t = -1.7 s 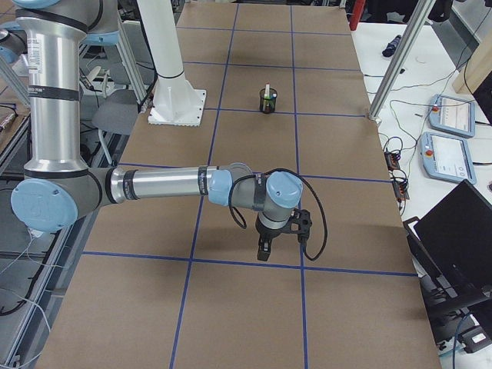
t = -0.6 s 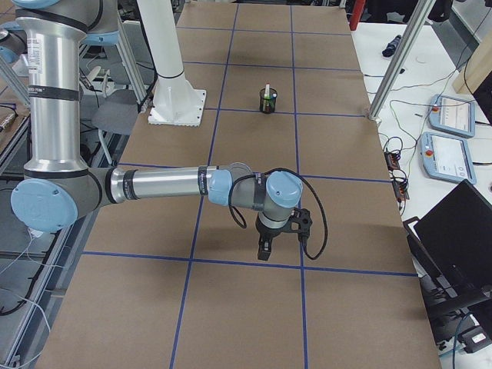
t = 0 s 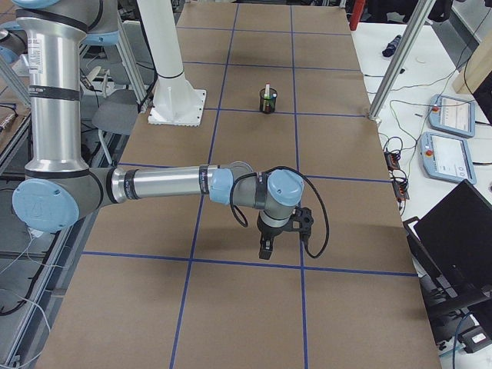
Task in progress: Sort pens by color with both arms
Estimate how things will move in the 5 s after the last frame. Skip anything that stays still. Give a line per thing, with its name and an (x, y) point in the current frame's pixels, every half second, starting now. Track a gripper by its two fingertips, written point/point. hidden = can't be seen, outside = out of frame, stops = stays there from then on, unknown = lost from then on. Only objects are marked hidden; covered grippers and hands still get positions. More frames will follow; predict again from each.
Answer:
robot's right gripper: (265, 227)/(263, 254) (269, 222)/(267, 248) (279, 211)/(279, 237) (288, 200)/(289, 226) (310, 158)/(311, 180) (312, 123)/(310, 143) (303, 94)/(300, 111) (290, 91)/(288, 107) (286, 87)/(284, 103) (281, 88)/(280, 104) (277, 90)/(276, 105)

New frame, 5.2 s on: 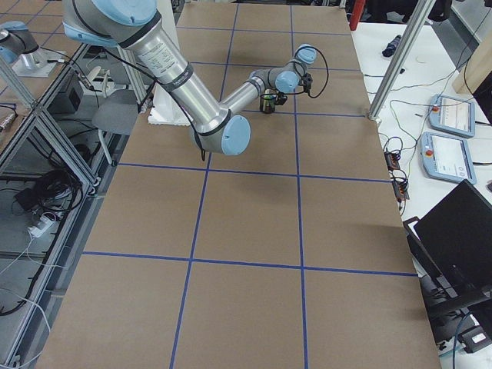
blue marker pen: (268, 101) (268, 101) (268, 101) (268, 101) (268, 101) (269, 101) (270, 101) (281, 82) (300, 72) (331, 79) (338, 88)
robot's right gripper: (276, 90)/(276, 104) (275, 90)/(274, 101) (273, 92)/(273, 99) (274, 94)/(274, 101) (274, 94)/(274, 101) (274, 93)/(274, 100) (274, 93)/(274, 96) (281, 77)/(281, 81) (300, 62)/(300, 65) (328, 69)/(328, 72) (341, 84)/(341, 87)

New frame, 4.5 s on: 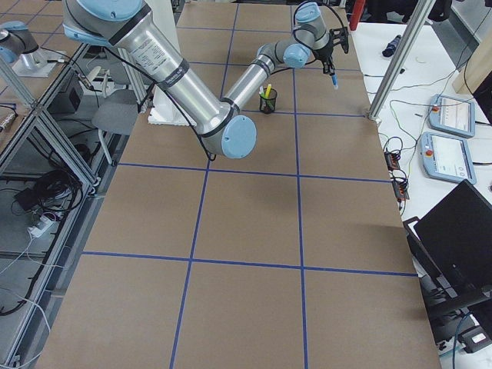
blue marker pen: (334, 79) (338, 89) (342, 99) (341, 103) (338, 104) (335, 106) (329, 110) (322, 117) stops
robot's left gripper: outside outside outside outside/(288, 1) outside/(288, 1) outside/(288, 1) outside/(288, 1) outside/(288, 1) outside outside (295, 9)/(295, 14)
robot's right gripper: (330, 70)/(330, 73) (341, 85)/(341, 88) (335, 90)/(335, 92) (336, 95)/(336, 98) (331, 97)/(332, 99) (327, 100)/(328, 102) (327, 104)/(327, 106) (326, 103)/(327, 109) (323, 90)/(326, 103) (338, 84)/(341, 98) (348, 85)/(350, 102)

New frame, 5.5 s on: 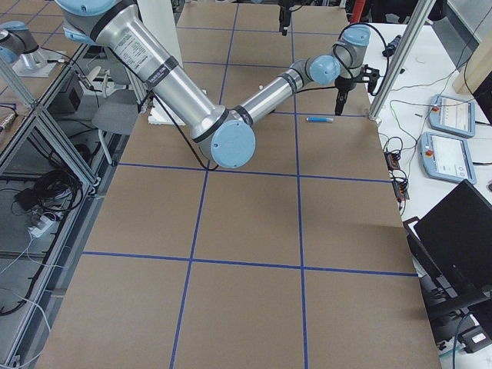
robot's left gripper: (282, 31)/(284, 35) (270, 51)/(273, 55) (263, 66)/(267, 69) (260, 74)/(264, 77) (262, 78)/(266, 82) (263, 84)/(266, 86) (263, 86)/(266, 88) (263, 86)/(265, 88) (262, 86)/(264, 88) (263, 86)/(264, 87) (262, 83)/(262, 83)
robot's right gripper: (343, 96)/(339, 113) (337, 112)/(332, 128) (334, 114)/(328, 131) stops

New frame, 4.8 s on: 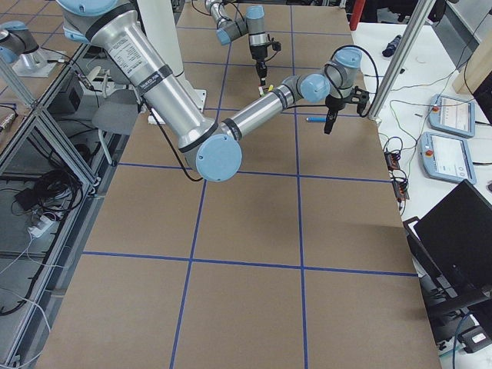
white marker with red cap: (264, 98) (264, 98) (264, 98) (264, 98) (264, 98) (264, 98) (264, 98) (264, 97) (264, 95) (269, 80) (276, 63)
robot's left gripper: (263, 85)/(263, 85) (262, 82)/(262, 82) (260, 81)/(264, 84) (261, 85)/(264, 87) (261, 86)/(263, 88) (260, 87)/(262, 89) (259, 88)/(261, 90) (259, 89)/(260, 90) (259, 85)/(259, 86) (259, 68)/(260, 69) (271, 54)/(272, 54)

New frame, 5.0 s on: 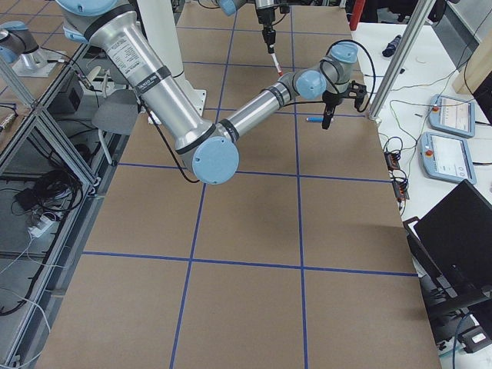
white marker with red cap: (276, 63) hidden hidden hidden hidden hidden (319, 117) stops
robot's left gripper: (269, 55)/(270, 55) (294, 58)/(295, 58) (308, 77)/(309, 77) (313, 96)/(314, 96) (314, 99)/(315, 99) (315, 100)/(316, 100) (315, 97)/(318, 100) (322, 84)/(328, 87) (324, 64)/(329, 68) (324, 50)/(328, 53) (322, 49)/(327, 52)
robot's right gripper: (329, 112)/(325, 129) (329, 110)/(324, 127) (328, 112)/(324, 129) (328, 112)/(323, 129) (328, 112)/(324, 129) (328, 113)/(324, 130) (328, 113)/(323, 129) (327, 111)/(323, 128) (316, 102)/(313, 119) (290, 92)/(289, 109) (267, 90)/(270, 105)

